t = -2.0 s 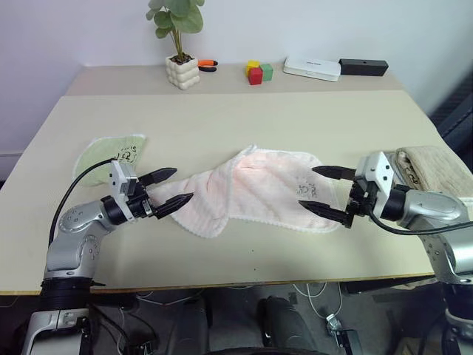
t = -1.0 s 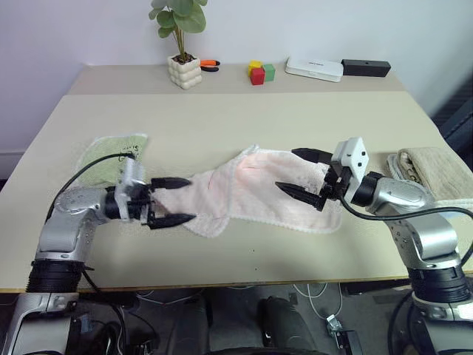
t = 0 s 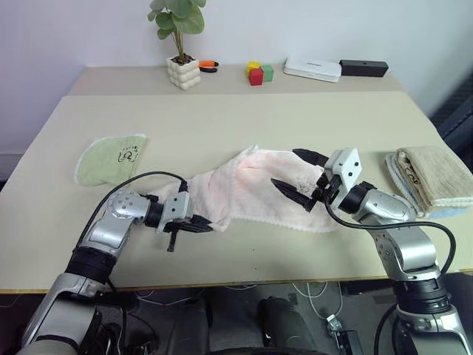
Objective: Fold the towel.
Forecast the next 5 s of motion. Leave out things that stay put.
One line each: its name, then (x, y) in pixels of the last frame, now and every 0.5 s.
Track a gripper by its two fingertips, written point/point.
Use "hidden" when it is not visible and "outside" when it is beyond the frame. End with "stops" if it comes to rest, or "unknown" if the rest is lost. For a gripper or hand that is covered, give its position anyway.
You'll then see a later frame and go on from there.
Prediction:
pink towel: (251, 192) (253, 190) (254, 190) (252, 189) (249, 188) (246, 147) (245, 100) (247, 140) (248, 180) (250, 196) (251, 200)
left gripper: (212, 223)/(213, 229) (198, 212)/(203, 220) (180, 195)/(188, 202) (185, 192)/(194, 200) (174, 158)/(184, 163) (154, 110)/(164, 114) (139, 58)/(147, 61) (147, 114)/(156, 118) (156, 169)/(164, 175) (157, 197)/(162, 216) (156, 208)/(160, 237)
right gripper: (292, 150)/(271, 179) (304, 146)/(284, 168) (314, 145)/(298, 158) (303, 157)/(298, 160) (310, 155)/(305, 157) (339, 107)/(332, 110) (363, 54)/(356, 57) (353, 122)/(346, 127) (343, 191)/(336, 197) (342, 204)/(334, 227) (341, 202)/(330, 235)

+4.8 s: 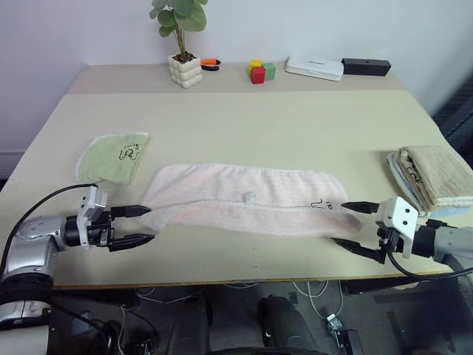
pink towel: (251, 200) (251, 200) (251, 200) (249, 201) (248, 203) (247, 202) (246, 201) (246, 201) (246, 196) (248, 172) (249, 126)
left gripper: (152, 209)/(155, 236) (164, 205)/(167, 238) (170, 208)/(174, 232) (166, 217)/(173, 224) (165, 222)/(171, 229) (161, 219)/(170, 225) (159, 212)/(171, 223) (158, 214)/(170, 222) (157, 208)/(169, 213) (163, 162)/(174, 166) (163, 96)/(174, 100)
right gripper: (341, 205)/(330, 237) (340, 198)/(329, 231) (339, 193)/(326, 226) (338, 191)/(325, 224) (338, 200)/(330, 223) (338, 212)/(332, 222) (338, 210)/(332, 216) (338, 208)/(331, 215) (338, 197)/(331, 203) (343, 147)/(337, 152) (364, 71)/(358, 75)

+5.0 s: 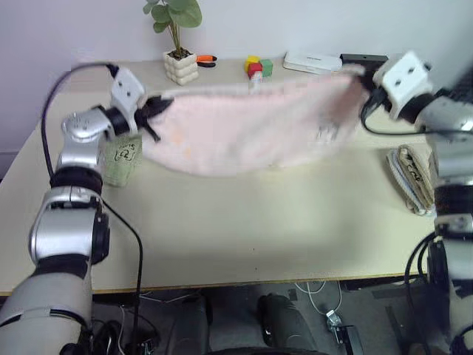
pink towel: (249, 126) (246, 147) (248, 164) (249, 180) (250, 188) (248, 185) stops
left gripper: (163, 96)/(174, 100) (157, 138)/(166, 144) (157, 155)/(167, 162) (157, 172)/(167, 180) (159, 174)/(170, 182) (165, 168)/(175, 176) (169, 157)/(180, 168) (172, 141)/(185, 158) (176, 122)/(186, 136) (207, 141)/(213, 145) (210, 145)/(217, 145)
right gripper: (364, 71)/(358, 75) (344, 137)/(339, 143) (346, 152)/(341, 158) (348, 168)/(343, 174) (348, 172)/(342, 178) (341, 164)/(335, 169) (339, 156)/(330, 165) (339, 149)/(325, 165) (335, 138)/(322, 154) (307, 150)/(301, 156) (308, 151)/(302, 151)

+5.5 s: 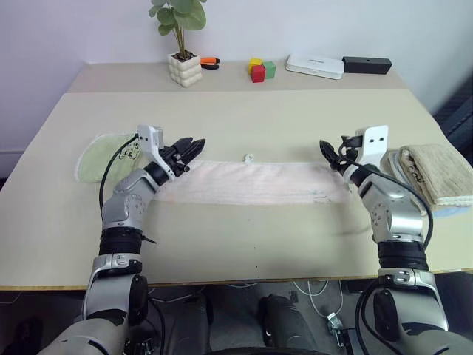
pink towel: (245, 183) (245, 183) (245, 183) (245, 183) (249, 183) (265, 183) (262, 183) (245, 181) (243, 182) (241, 183) (237, 183)
left gripper: (193, 138)/(205, 139) (198, 143)/(208, 164) (197, 157)/(199, 186) (194, 164)/(192, 194) (192, 164)/(191, 194) (192, 160)/(193, 192) (193, 159)/(195, 191) stops
right gripper: (327, 143)/(320, 141) (355, 167)/(339, 162) (349, 196)/(344, 179) (338, 204)/(336, 180) (334, 197)/(333, 181) (351, 188)/(350, 179) (329, 183)/(326, 180) (280, 180)/(276, 183) (273, 183)/(262, 191) (268, 181)/(250, 197) (259, 168)/(236, 189)

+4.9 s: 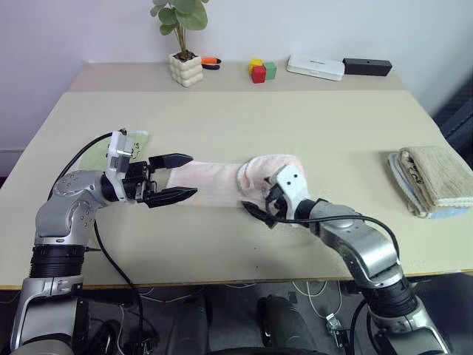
left gripper: (194, 158)/(197, 190) (194, 158)/(198, 189) (195, 158)/(199, 189) (195, 157)/(202, 184) (194, 156)/(205, 180) (188, 149)/(201, 167) (185, 150)/(198, 166) (180, 154)/(194, 164) (176, 169)/(188, 169) (173, 199)/(180, 190) (168, 205)/(179, 184)
right gripper: (264, 179)/(241, 201) (272, 162)/(259, 173) (283, 166)/(279, 166) (269, 169)/(264, 170) (254, 172)/(250, 174) (244, 178)/(239, 180) (240, 181)/(235, 183) (259, 176)/(252, 188) (304, 163)/(291, 195) stops

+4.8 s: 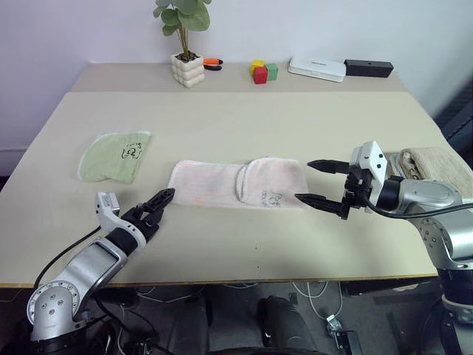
pink towel: (236, 184) (238, 184) (241, 184) (252, 182) (273, 180) (279, 181) (285, 183) stops
left gripper: (164, 207)/(175, 189) (174, 202)/(184, 177) (180, 189)/(183, 181) (200, 174)/(204, 170) (271, 169)/(275, 171) (299, 180)/(305, 183) (312, 192)/(321, 200) (286, 153)/(293, 156) (264, 136)/(269, 136) (261, 149)/(267, 149) (259, 159)/(265, 160)
right gripper: (307, 163)/(294, 195) (307, 162)/(293, 194) (306, 158)/(292, 190) (317, 161)/(303, 192) (338, 162)/(321, 192) (354, 162)/(333, 191) (356, 162)/(333, 191) (323, 142)/(309, 155) (302, 132)/(298, 134) (305, 147)/(300, 149) (313, 158)/(308, 160)

